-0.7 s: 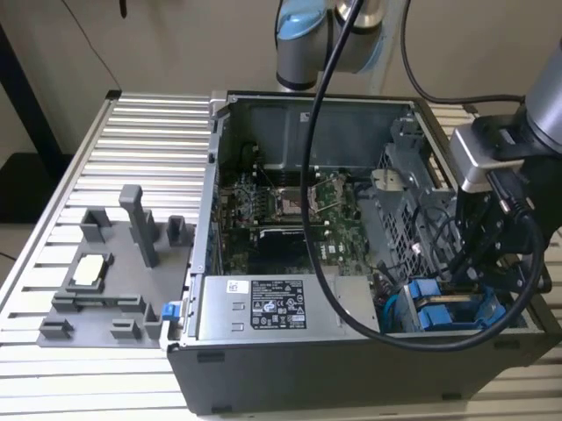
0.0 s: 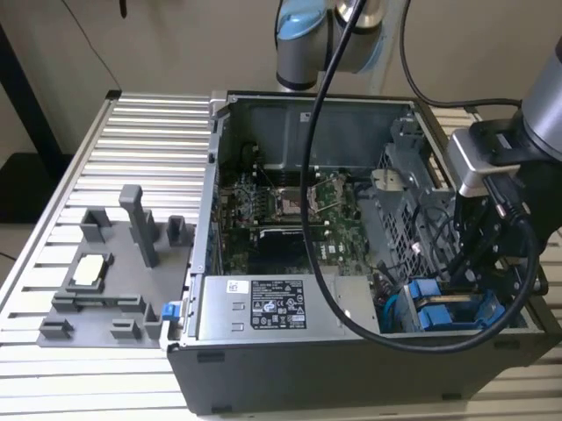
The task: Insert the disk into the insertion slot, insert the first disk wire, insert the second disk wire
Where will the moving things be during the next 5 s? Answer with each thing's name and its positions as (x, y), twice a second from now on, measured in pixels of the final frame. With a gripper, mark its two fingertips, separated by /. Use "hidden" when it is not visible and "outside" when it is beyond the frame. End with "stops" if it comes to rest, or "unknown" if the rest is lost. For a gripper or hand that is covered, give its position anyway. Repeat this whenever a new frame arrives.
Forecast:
gripper: (448, 268)/(450, 272) (449, 268)/(450, 272) (449, 268)/(451, 272) (449, 269)/(450, 273) (448, 270)/(449, 274) (447, 268)/(450, 277) (447, 266)/(451, 275) (449, 263)/(452, 272) (454, 255)/(458, 265) (461, 246)/(465, 255) (463, 242)/(467, 252)

